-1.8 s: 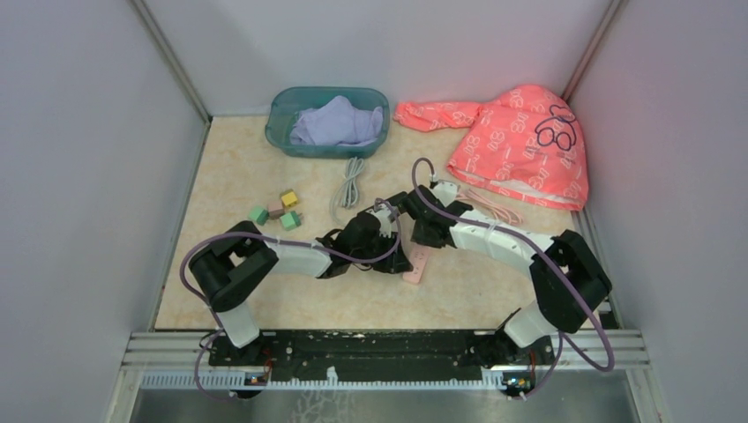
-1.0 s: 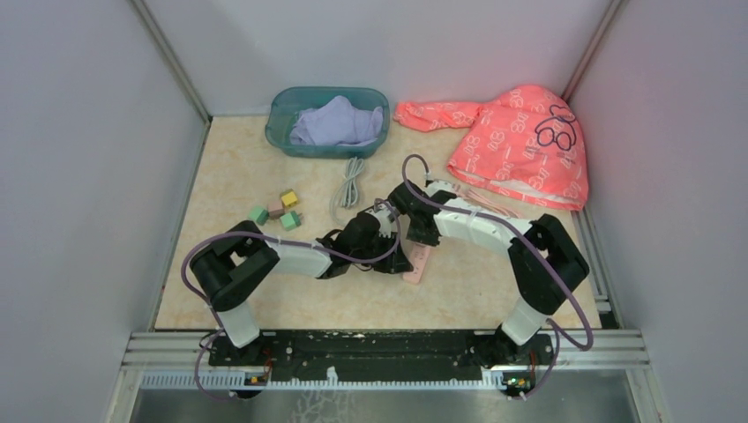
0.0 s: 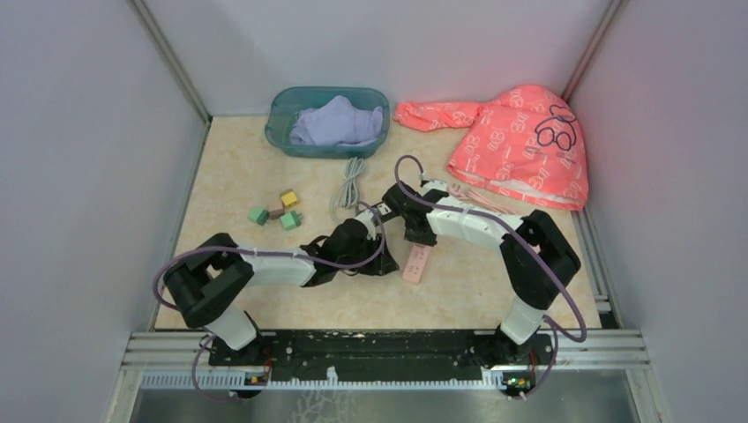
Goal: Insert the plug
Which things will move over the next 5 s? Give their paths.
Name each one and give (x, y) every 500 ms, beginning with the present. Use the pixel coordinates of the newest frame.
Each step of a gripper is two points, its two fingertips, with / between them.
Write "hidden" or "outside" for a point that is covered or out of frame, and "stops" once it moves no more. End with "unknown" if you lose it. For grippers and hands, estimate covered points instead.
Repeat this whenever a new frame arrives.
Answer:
green plug: (290, 220) (290, 220) (290, 220) hidden hidden hidden (290, 220) (302, 221) hidden hidden (373, 222)
robot's left gripper: (389, 265)/(398, 267) (370, 255)/(386, 256) (338, 241)/(362, 239) (287, 235)/(316, 222) (275, 229)/(300, 214) (277, 229)/(297, 217) (282, 223)/(296, 216) (294, 225)/(308, 219) (316, 223)/(330, 220) (340, 220)/(355, 222) (358, 220)/(373, 230)
robot's right gripper: (418, 238)/(426, 240) (407, 218)/(438, 226) (422, 215)/(458, 219) (425, 221)/(459, 221) (425, 224)/(459, 224) (425, 225)/(459, 223) (424, 226)/(458, 225) (417, 229)/(449, 224) (395, 238)/(420, 219) (377, 238)/(396, 211) (375, 211)/(396, 197)

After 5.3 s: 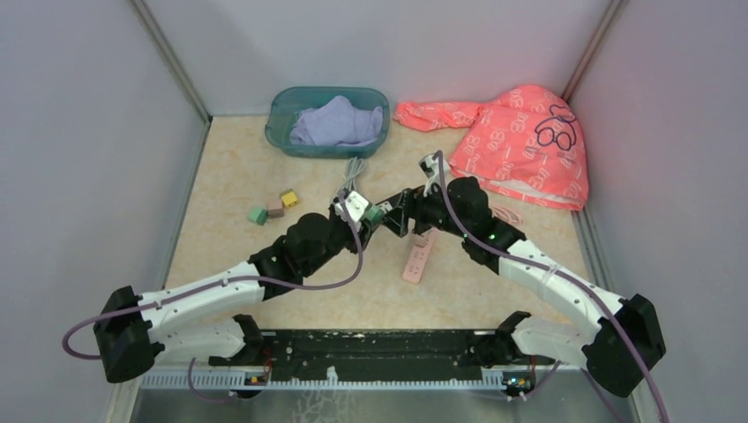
green plug: (375, 215) (380, 212) (381, 211) (380, 220) (380, 228) (380, 231) (381, 231) (379, 229) (392, 232) (400, 238) (404, 239)
robot's left gripper: (364, 211)/(378, 223) (373, 212)/(386, 225) (372, 210)/(389, 229) (362, 212)/(379, 239) (369, 223)/(376, 249) (377, 227)/(380, 244) (381, 231)/(383, 238) (376, 228)/(379, 234) (386, 233)/(392, 237) (395, 238)/(402, 241) (400, 241)/(407, 244)
robot's right gripper: (380, 217)/(398, 209) (379, 218)/(390, 213) (383, 215)/(388, 211) (388, 220)/(391, 215) (386, 230)/(387, 223) (386, 234)/(387, 227) (385, 235)/(386, 228) (387, 233)/(393, 222) (421, 221)/(434, 220) (430, 246)/(436, 249) (430, 247)/(433, 249)

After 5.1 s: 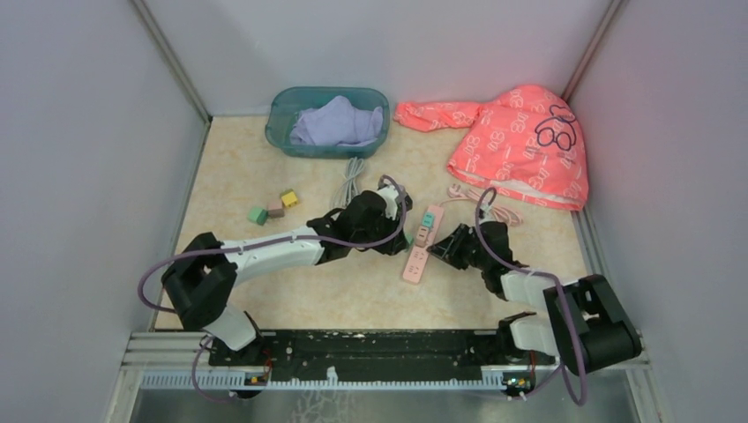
robot's right gripper: (429, 248)/(432, 250) (418, 249)/(421, 251) (418, 249)/(420, 251) (418, 249)/(420, 251) (418, 249)/(421, 251) (418, 249)/(421, 251) (417, 249)/(419, 251) stops

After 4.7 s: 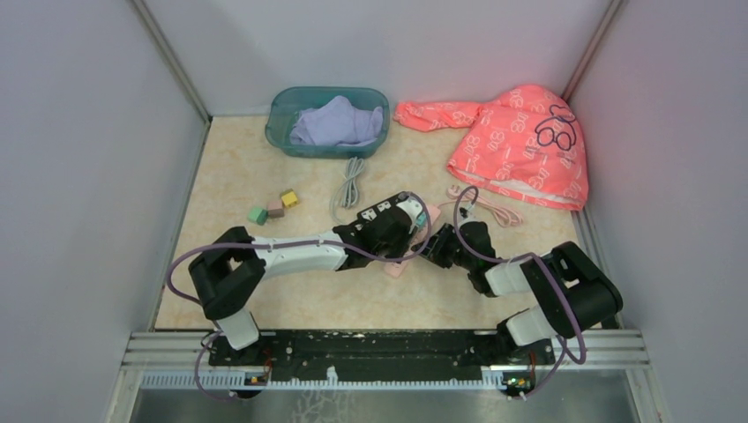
green plug: (258, 215) (258, 215) (258, 215) (258, 215) (258, 215) hidden hidden (258, 215) (260, 217) (262, 218) (274, 214)
robot's left gripper: (398, 248)/(405, 253) (398, 251)/(405, 255) (398, 250)/(405, 255) (387, 257)/(400, 265) (367, 244)/(390, 256) (306, 219)/(335, 222) (254, 212)/(282, 203) (241, 220)/(265, 202) (247, 225)/(264, 207) (252, 224)/(260, 215) (264, 220)/(273, 209)
robot's right gripper: (412, 248)/(414, 249) (412, 248)/(414, 249) (412, 248)/(414, 249) (409, 249)/(411, 250) (406, 246)/(412, 249) (410, 236)/(424, 238) (421, 229)/(442, 229) (425, 232)/(447, 232) (426, 234)/(449, 233) (427, 233)/(450, 232) (422, 227)/(443, 223)

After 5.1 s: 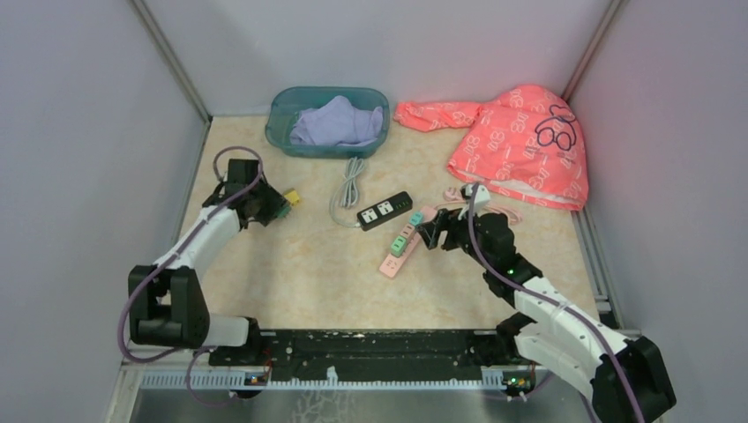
green plug: (283, 209) (329, 209) (347, 210) (362, 211) (374, 211) (381, 210) (381, 211) (382, 213) (387, 223) (386, 236) (384, 241)
robot's left gripper: (279, 213)/(287, 203) (327, 210)/(335, 201) (347, 210)/(355, 201) (359, 211)/(367, 201) (367, 212)/(375, 203) (374, 215)/(381, 205) (372, 216)/(379, 206) (350, 209)/(371, 203) (359, 207)/(380, 222) (369, 219)/(379, 237) (377, 234)/(379, 249)
robot's right gripper: (417, 225)/(438, 220) (398, 219)/(417, 212) (378, 221)/(397, 212) (370, 221)/(389, 213) (368, 217)/(385, 211) (370, 213)/(384, 209) (371, 214)/(377, 212) (379, 216)/(385, 212) (389, 226)/(393, 221) (388, 241)/(389, 234) (387, 243)/(388, 236)

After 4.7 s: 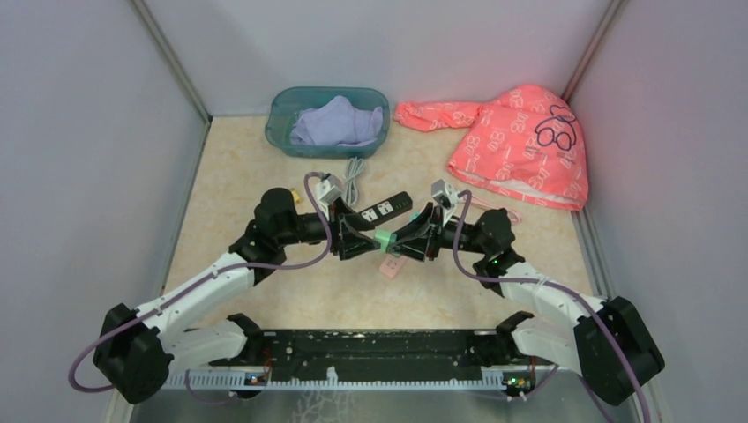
green plug: (385, 241) (383, 242) (382, 243) (380, 239) (379, 240) (385, 250) (386, 255) stops
robot's left gripper: (375, 227)/(380, 244) (379, 239)/(380, 251) (381, 243)/(381, 249) (375, 236)/(377, 242) (372, 240)/(376, 243) (378, 247)/(383, 250) (381, 254)/(387, 257) stops
robot's right gripper: (387, 243)/(388, 236) (386, 244)/(387, 237) (386, 246)/(386, 240) (389, 238)/(394, 225) (407, 236)/(419, 231) (414, 245)/(424, 246) (412, 247)/(420, 249) (409, 250)/(416, 252) stops

